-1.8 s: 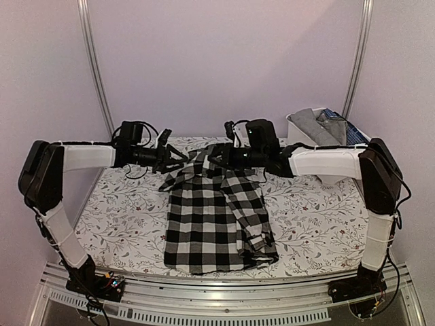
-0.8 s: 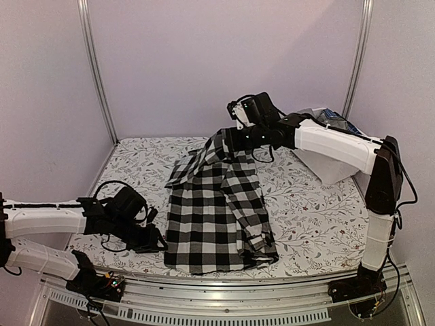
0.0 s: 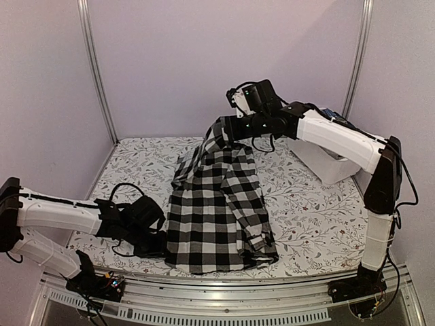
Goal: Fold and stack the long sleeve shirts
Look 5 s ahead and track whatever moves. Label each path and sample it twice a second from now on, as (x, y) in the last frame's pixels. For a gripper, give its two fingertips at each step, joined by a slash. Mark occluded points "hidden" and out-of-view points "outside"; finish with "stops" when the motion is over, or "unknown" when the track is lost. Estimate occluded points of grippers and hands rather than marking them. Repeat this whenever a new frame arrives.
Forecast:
black and white checkered shirt: (217, 208) (224, 201) (230, 198) (235, 197) (237, 198) (234, 202) (233, 203) (233, 202) (232, 200) (225, 196) (223, 201)
robot's left gripper: (169, 256)/(169, 256) (189, 240)/(189, 240) (208, 243)/(208, 243) (223, 244)/(223, 244) (223, 251)/(230, 252) (208, 198)/(215, 197) (205, 165)/(211, 163) (198, 162)/(205, 160) (201, 158)/(201, 158) (193, 147)/(193, 147) (184, 149)/(192, 146)
robot's right gripper: (226, 130)/(226, 130) (240, 111)/(240, 111) (265, 116)/(265, 116) (277, 114)/(277, 114) (278, 116)/(278, 116) (271, 119)/(271, 119) (265, 117)/(265, 117) (263, 115)/(264, 115) (262, 113)/(262, 113) (259, 124)/(259, 124) (251, 142)/(251, 142)

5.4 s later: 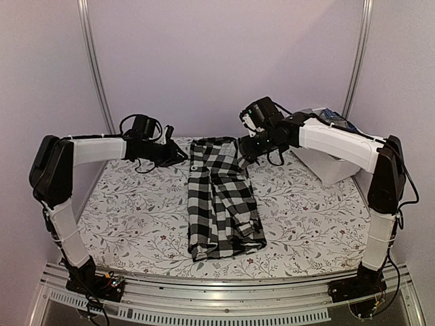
robot's left gripper: (184, 160)/(188, 158) (197, 211)/(200, 210) (197, 216)/(201, 215) (198, 244)/(202, 243) (199, 225)/(203, 224) (184, 202)/(188, 199) (187, 199)/(192, 196) (193, 196)/(197, 194) (195, 198)/(198, 197) (197, 202)/(198, 201) (196, 206)/(196, 205)
robot's right gripper: (249, 149)/(249, 148) (246, 148)/(246, 148) (245, 148)/(245, 148) (245, 150)/(245, 150) (227, 167)/(227, 166) (212, 207)/(216, 203) (211, 224)/(222, 215) (216, 195)/(229, 190) (224, 178)/(235, 179) (226, 175)/(232, 176) (230, 176)/(232, 176)

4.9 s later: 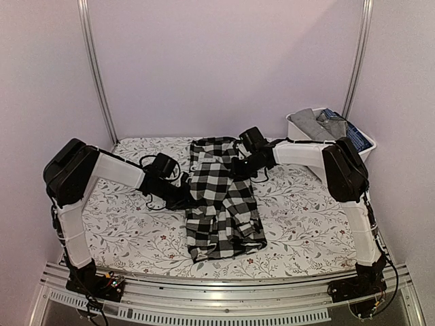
robot's left gripper: (196, 206)/(196, 205) (196, 205)/(197, 205) (196, 205)/(197, 204) (196, 197)/(199, 196) (193, 215)/(196, 213) (195, 251)/(199, 250) (187, 251)/(190, 250) (183, 244)/(187, 243) (174, 236)/(180, 234) (172, 241)/(179, 239) (172, 241)/(179, 238)
robot's right gripper: (230, 176)/(231, 176) (228, 171)/(231, 171) (217, 172)/(219, 173) (218, 175)/(221, 176) (226, 156)/(234, 159) (240, 186)/(249, 188) (249, 220)/(258, 220) (241, 242)/(245, 241) (242, 253)/(248, 252) (245, 237)/(257, 237) (253, 237)/(264, 239)

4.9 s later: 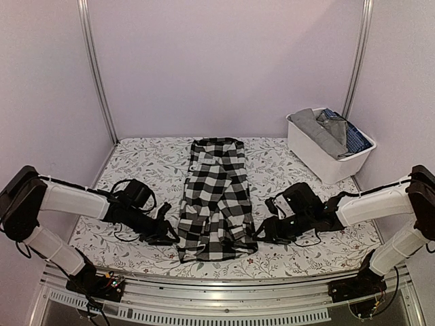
black and white checkered shirt: (217, 204) (217, 204) (217, 204) (217, 204) (216, 204) (213, 210) (211, 206) (210, 187) (211, 188) (212, 198) (213, 202)
robot's left gripper: (172, 243)/(179, 240) (172, 231)/(180, 226) (179, 230)/(185, 227) (183, 232)/(186, 230) (184, 232)/(184, 232) (179, 242)/(179, 242) (181, 220)/(181, 220) (184, 197)/(184, 196) (186, 207)/(186, 207) (180, 216)/(186, 211) (171, 215)/(181, 209)
robot's right gripper: (253, 238)/(264, 240) (252, 233)/(261, 236) (250, 232)/(260, 236) (247, 229)/(256, 233) (246, 231)/(250, 233) (247, 239)/(248, 239) (239, 213)/(240, 214) (233, 187)/(233, 187) (237, 201)/(237, 201) (240, 212)/(244, 214) (240, 208)/(252, 211)

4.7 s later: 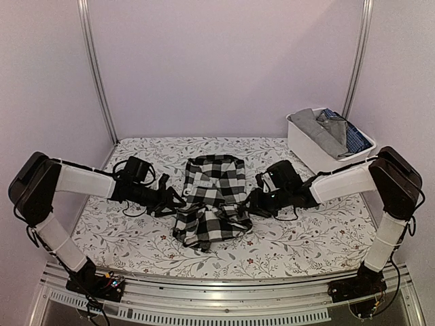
robot's left gripper: (177, 212)/(186, 205) (169, 226)/(179, 221) (172, 238)/(182, 234) (184, 234)/(187, 233) (192, 217)/(193, 216) (191, 194)/(193, 193) (185, 185)/(191, 178) (172, 180)/(178, 175) (177, 199)/(182, 196) (186, 205)/(190, 203) (203, 186)/(207, 183)
robot's right gripper: (240, 208)/(248, 212) (242, 220)/(254, 221) (240, 228)/(253, 227) (240, 226)/(245, 225) (235, 211)/(236, 211) (232, 187)/(238, 188) (232, 176)/(247, 178) (242, 207)/(245, 207) (222, 204)/(225, 204) (216, 189)/(223, 190) (219, 166)/(230, 166)

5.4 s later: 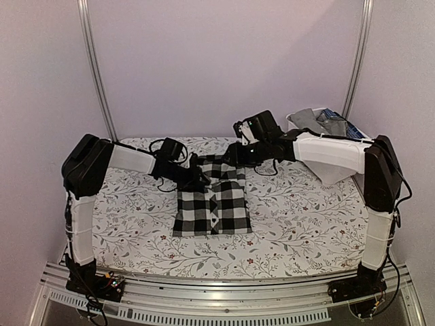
robot's left gripper: (204, 186)/(209, 183) (185, 166)/(193, 162) (176, 195)/(184, 191) (184, 189)/(187, 188) (184, 186)/(185, 186) (177, 182)/(189, 179) (176, 175)/(181, 174) (193, 189)/(197, 188) (191, 188)/(197, 187) (187, 175)/(193, 174) (173, 202)/(179, 200)
robot's right gripper: (222, 160)/(233, 161) (233, 176)/(245, 177) (233, 184)/(243, 185) (234, 185)/(239, 185) (241, 178)/(241, 178) (239, 182)/(252, 182) (234, 174)/(240, 174) (232, 192)/(241, 191) (225, 180)/(236, 179) (214, 190)/(225, 188) (214, 189)/(227, 187)

